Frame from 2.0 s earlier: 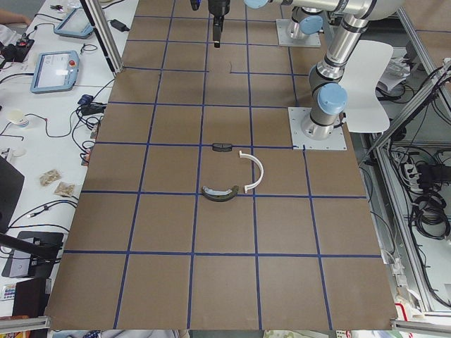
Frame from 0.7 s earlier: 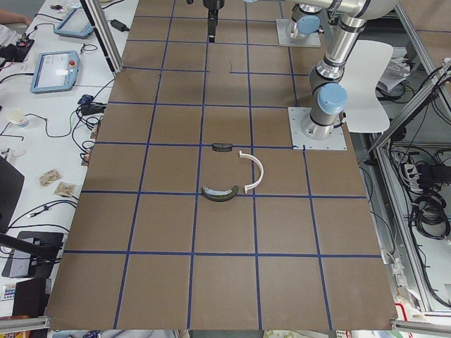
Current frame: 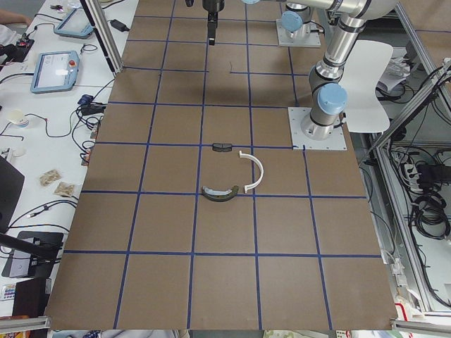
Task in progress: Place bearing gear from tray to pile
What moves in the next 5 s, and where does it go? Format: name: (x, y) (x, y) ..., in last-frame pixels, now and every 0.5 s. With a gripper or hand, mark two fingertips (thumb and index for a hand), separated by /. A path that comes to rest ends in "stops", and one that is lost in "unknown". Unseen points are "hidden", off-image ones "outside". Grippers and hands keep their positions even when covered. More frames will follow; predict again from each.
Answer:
robot's right gripper: outside outside outside outside outside outside outside outside outside outside (204, 13)/(204, 10)

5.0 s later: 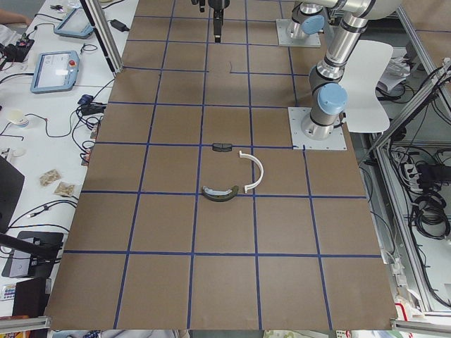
small black bearing gear: (202, 11) (204, 36) (206, 62) (207, 80) (207, 80) (207, 80) (207, 80) hidden hidden (203, 90) (195, 112)
robot's left gripper: (218, 43)/(219, 29) (218, 42)/(219, 28) (219, 41)/(220, 27) (216, 47)/(217, 33) (202, 57)/(204, 43) (204, 68)/(206, 56) (207, 79)/(208, 68) (209, 86)/(210, 75) (208, 87)/(209, 79) (206, 86)/(206, 83) (198, 110)/(199, 106)
robot's right gripper: (204, 16)/(204, 14) (208, 54)/(207, 52) (210, 71)/(209, 68) (205, 47)/(202, 38) outside outside outside outside outside outside outside

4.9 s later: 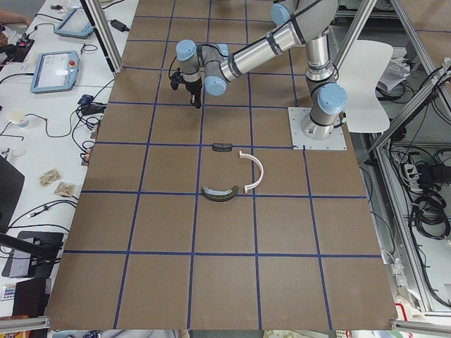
small black bearing gear: (196, 106) (194, 137) (206, 162) (215, 172) (220, 167) stops
small black bearing gear: hidden hidden hidden hidden hidden (214, 45) (214, 51) (214, 61) (214, 72) stops
robot's left gripper: (200, 101)/(201, 98) (196, 147)/(198, 142) (211, 173)/(213, 168) (219, 170)/(220, 165) (214, 167)/(218, 157) (196, 149)/(204, 134) (188, 122)/(198, 108) (189, 114)/(199, 100) (194, 97)/(202, 83) (205, 72)/(208, 59) (217, 66)/(218, 55)
robot's right gripper: outside outside outside outside outside (213, 31)/(213, 28) (217, 63)/(217, 60) (215, 66)/(215, 59) (201, 34)/(203, 24) outside outside

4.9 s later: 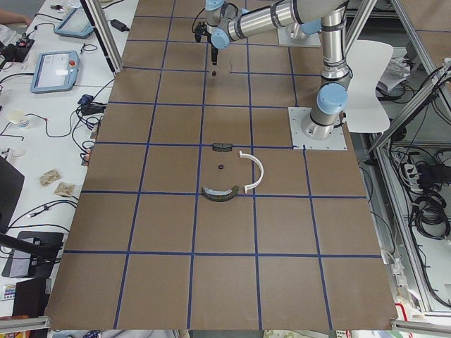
small black bearing gear: (214, 73) (214, 73) (214, 73) (212, 75) (209, 78) (206, 81) (207, 105) (208, 133) (211, 153) (215, 159) (218, 161)
human hand: (30, 22)/(28, 26) (30, 22)/(28, 26) (30, 22)/(28, 26) (35, 18)/(34, 22) (44, 10)/(45, 13) (53, 3)/(56, 5) stops
robot's left gripper: (216, 65)/(217, 54) (216, 70)/(217, 59) (215, 76)/(216, 66) (214, 78)/(214, 70) (213, 76)/(213, 72) (208, 78)/(209, 75) (207, 108)/(208, 105) (209, 141)/(211, 137) (215, 158)/(217, 154) (218, 160)/(219, 155) (217, 159)/(221, 145)

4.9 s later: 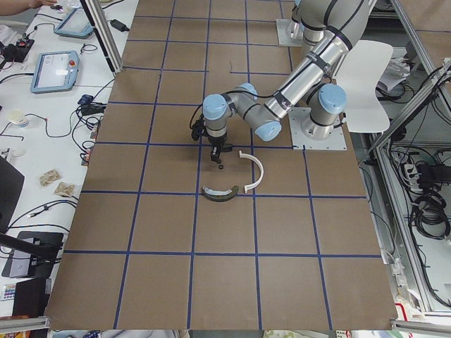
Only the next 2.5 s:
robot's left gripper: (218, 162)/(222, 149) (207, 119)/(211, 105) (208, 60)/(210, 47) (211, 55)/(213, 41) (215, 57)/(215, 43) (216, 58)/(217, 44)

